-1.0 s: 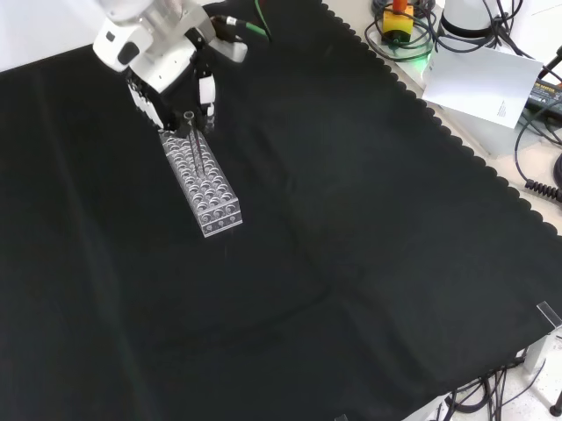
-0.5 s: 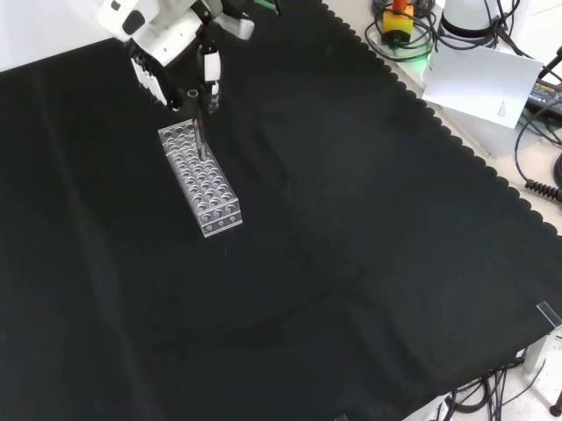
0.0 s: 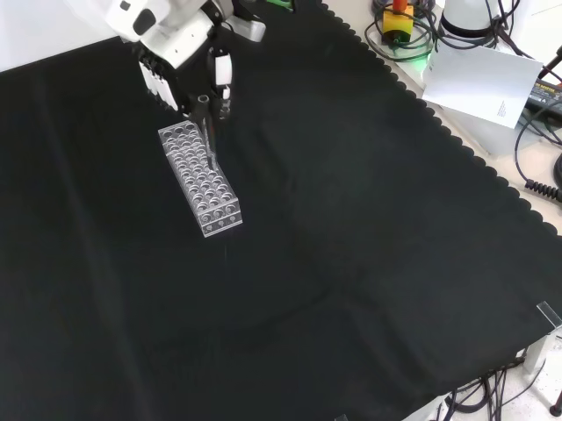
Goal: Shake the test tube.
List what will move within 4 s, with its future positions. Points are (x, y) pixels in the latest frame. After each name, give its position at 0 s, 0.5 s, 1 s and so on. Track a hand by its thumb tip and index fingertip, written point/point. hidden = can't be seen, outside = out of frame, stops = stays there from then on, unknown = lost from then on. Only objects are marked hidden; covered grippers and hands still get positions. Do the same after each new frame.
clear glass test tube: (208, 133) (226, 152) (221, 138) (200, 102) (186, 79) (197, 111) (205, 134) (195, 118) (186, 101)
five-fingered robot hand: (220, 112)/(196, 114) (239, 127)/(214, 131) (234, 114)/(209, 117) (212, 82)/(189, 82) (197, 62)/(174, 60) (209, 92)/(185, 93) (218, 113)/(194, 115) (207, 99)/(184, 101) (198, 84)/(175, 84)

